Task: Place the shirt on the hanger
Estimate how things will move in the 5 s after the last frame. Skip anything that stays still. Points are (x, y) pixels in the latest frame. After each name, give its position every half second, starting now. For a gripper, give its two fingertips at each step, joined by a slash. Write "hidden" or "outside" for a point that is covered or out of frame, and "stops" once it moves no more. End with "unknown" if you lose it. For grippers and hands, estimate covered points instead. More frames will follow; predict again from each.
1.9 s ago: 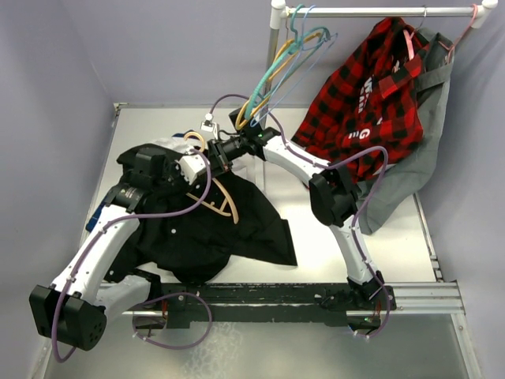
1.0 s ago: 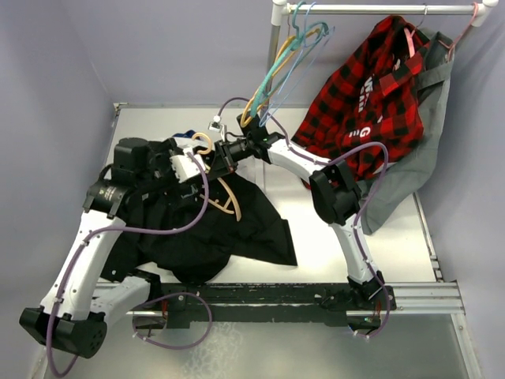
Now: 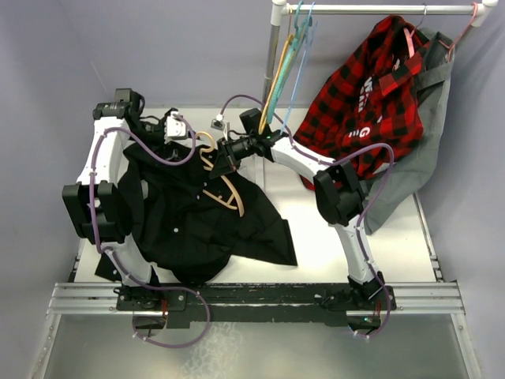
beige plastic hanger: (209, 179) (210, 179) (212, 181) (205, 183) (196, 188) (198, 187) (202, 184) (203, 181) (209, 201) (209, 213) (209, 214)
yellow hanger: (280, 79) (284, 79) (284, 80) (290, 82) (299, 82) (295, 76) (296, 75) (294, 78) (292, 79) (288, 80) (286, 79)
teal hanger: (288, 67) (291, 69) (294, 71) (300, 73) (309, 72) (309, 66) (312, 66) (314, 70) (307, 71) (301, 70) (299, 68)
thin light-blue hanger: (301, 76) (302, 76) (303, 77) (307, 78) (313, 79) (313, 76) (315, 76) (316, 78) (312, 79) (307, 78) (306, 77)
robot's left gripper: (185, 134)/(184, 161) (188, 140)/(187, 162) (201, 166)/(198, 176) (197, 160)/(195, 172) (185, 172)/(183, 186) (187, 168)/(187, 183) (187, 164)/(187, 181) (187, 160)/(188, 179) (187, 161)/(187, 161) (187, 159)/(187, 159) (188, 164)/(188, 164)
robot's right gripper: (211, 176)/(211, 176) (212, 176)/(212, 176) (212, 180)/(212, 180) (211, 176)/(212, 175) (237, 196)/(247, 185) (247, 197)/(255, 194) (266, 197)/(260, 211) (271, 209)/(263, 225) (251, 235)/(265, 212) (253, 245)/(271, 218) (235, 237)/(251, 209)

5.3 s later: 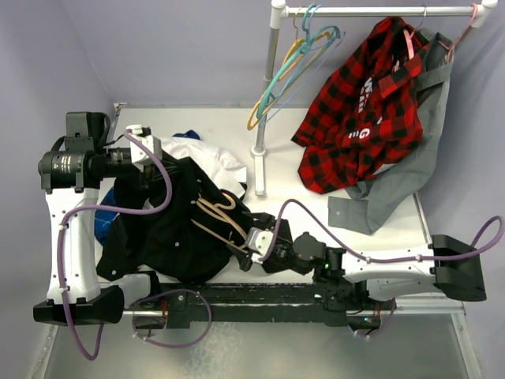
beige plastic hanger: (208, 216) (208, 216) (209, 220) (217, 225) (225, 222) (223, 215) (223, 211) (222, 208) (209, 212) (213, 201) (216, 194)
teal hanger: (297, 66) (297, 66) (297, 67) (297, 68) (297, 68) (299, 69) (300, 70) (301, 71) (304, 71) stops
robot's left gripper: (188, 165)/(188, 165) (188, 167)/(188, 167) (189, 170)/(189, 170) (188, 173)/(188, 173) (186, 184)/(186, 184) (185, 188)/(185, 188) (184, 186)/(184, 186) (184, 185)/(184, 185) (189, 190)/(189, 190) (195, 196)/(195, 196) (195, 195)/(195, 195)
robot's right gripper: (227, 244)/(240, 214) (224, 239)/(231, 215) (222, 232)/(224, 221) (231, 226)/(232, 224) (246, 226)/(247, 224) (246, 221)/(247, 219) (251, 214)/(252, 212) (245, 213)/(246, 211) (228, 212)/(229, 210) (233, 196)/(233, 193) (228, 192)/(228, 189)

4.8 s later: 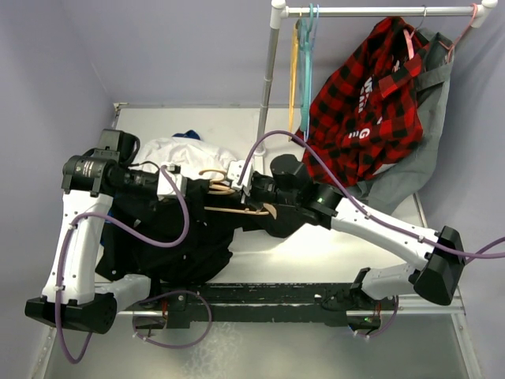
beige plastic hanger: (216, 195) (215, 193) (217, 195) (215, 194) (214, 196) (212, 197) (215, 203) (220, 219) (217, 221) (215, 218) (215, 217)
robot's left gripper: (195, 198)/(195, 198) (193, 185)/(193, 186) (195, 184)/(195, 185) (195, 179)/(195, 194) (196, 180)/(196, 198) (202, 193)/(200, 207) (203, 196)/(201, 212) (203, 211)/(203, 211) (202, 209)/(202, 209) stops
robot's right gripper: (229, 192)/(230, 190) (228, 192)/(229, 190) (230, 195)/(230, 193) (227, 193)/(227, 191) (226, 195)/(227, 193) (223, 195)/(224, 193) (225, 197)/(226, 194) (239, 198)/(251, 163) (265, 200)/(283, 169) (239, 208)/(247, 178) (244, 215)/(248, 182)

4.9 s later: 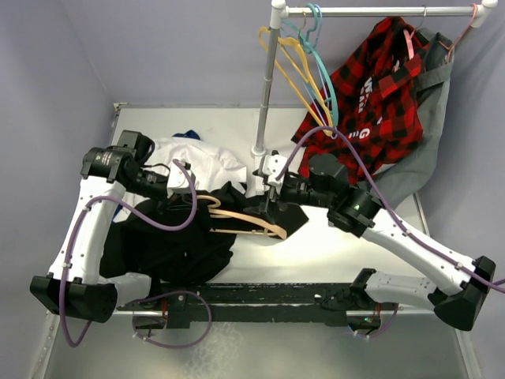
beige plastic hanger: (215, 217) (215, 214) (219, 212) (219, 209) (222, 206) (219, 205) (213, 203) (209, 198) (209, 195) (201, 192) (189, 188)
robot's left gripper: (201, 207)/(201, 207) (202, 205)/(202, 205) (204, 203)/(204, 203) (203, 201)/(203, 201) (202, 193)/(199, 211) (202, 187)/(198, 217) (165, 149)/(176, 184) (140, 198)/(157, 227) (127, 183)/(146, 205) (134, 187)/(146, 209) (153, 190)/(157, 206)
robot's right gripper: (244, 209)/(251, 176) (239, 223)/(241, 200) (243, 213)/(243, 212) (247, 206)/(248, 204) (244, 206)/(245, 204) (248, 206)/(249, 204) (235, 202)/(235, 200) (233, 198)/(233, 196) (236, 193)/(237, 191) (226, 189)/(226, 187) (215, 185)/(216, 184)

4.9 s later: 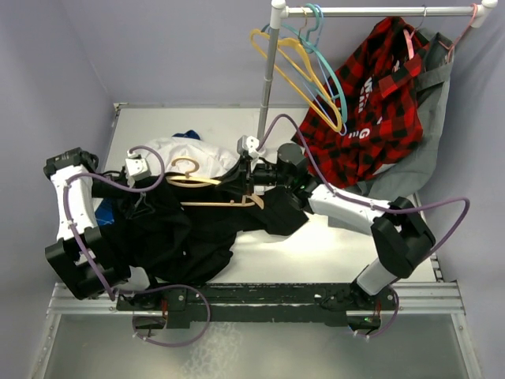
black button-up shirt: (186, 224) (188, 224) (188, 225) (187, 224) (186, 223) (186, 222) (186, 221) (183, 218) (180, 211) stops
beige plastic hanger: (189, 188) (189, 191) (191, 199) (189, 193) (188, 186) (189, 190) (189, 194) (182, 181) (177, 166) (177, 161) (177, 160)
robot's left gripper: (150, 189)/(157, 209) (168, 195)/(170, 215) (173, 207)/(173, 220) (171, 187)/(172, 201) (175, 175)/(178, 196) (184, 172)/(186, 190) (185, 180)/(185, 181) (175, 165)/(175, 166) (172, 152)/(172, 152) (172, 147)/(172, 148) (172, 146)/(172, 146)
robot's right gripper: (216, 185)/(216, 183) (213, 186)/(214, 184) (216, 190)/(216, 189) (215, 181)/(215, 179) (214, 180)/(214, 179) (214, 182)/(214, 180) (213, 178)/(213, 178) (255, 159)/(268, 138) (266, 203)/(278, 187) (237, 223)/(251, 198) (220, 213)/(231, 194)

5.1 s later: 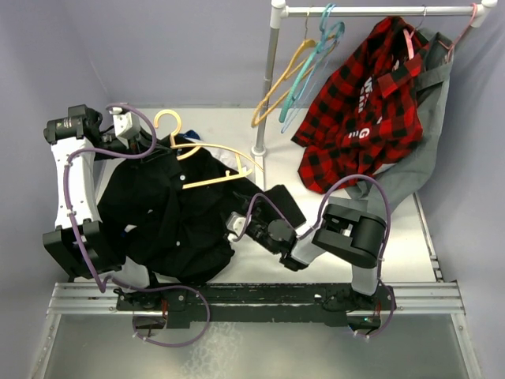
black button-up shirt: (180, 209) (180, 210) (180, 210) (180, 210) (181, 210) (183, 211) (183, 212) (184, 211) (185, 210) (187, 211) (192, 212)
beige plastic hanger: (177, 160) (178, 164) (179, 166) (179, 166) (180, 165) (182, 168) (183, 171) (184, 167) (187, 165) (191, 169) (200, 177)
yellow hanger: (293, 77) (304, 80) (307, 79) (306, 76) (305, 75) (306, 77) (308, 79) (307, 80) (304, 81) stops
teal hanger: (311, 68) (321, 71) (324, 69) (324, 66) (325, 65) (327, 67) (327, 69) (326, 71) (325, 71) (321, 72) (319, 71)
thin light-blue hanger: (313, 77) (321, 79) (326, 78) (327, 75) (328, 75) (329, 77) (330, 78) (328, 79) (326, 79) (323, 79) (321, 79)
robot's left gripper: (172, 146)/(172, 147) (173, 151)/(173, 151) (174, 152)/(174, 152) (174, 152)/(175, 152) (175, 152)/(176, 153) (179, 154)/(179, 155) (177, 161)/(177, 161) (174, 145)/(174, 145) (176, 149)/(176, 150) (166, 143)/(166, 144) (161, 133)/(161, 133)
robot's right gripper: (221, 211)/(232, 192) (219, 198)/(228, 184) (216, 188)/(224, 177) (220, 202)/(234, 179) (210, 186)/(224, 168) (226, 178)/(226, 178) (247, 180)/(247, 180) (252, 181)/(252, 181) (263, 175)/(263, 175) (268, 175)/(268, 175) (274, 174)/(274, 174)

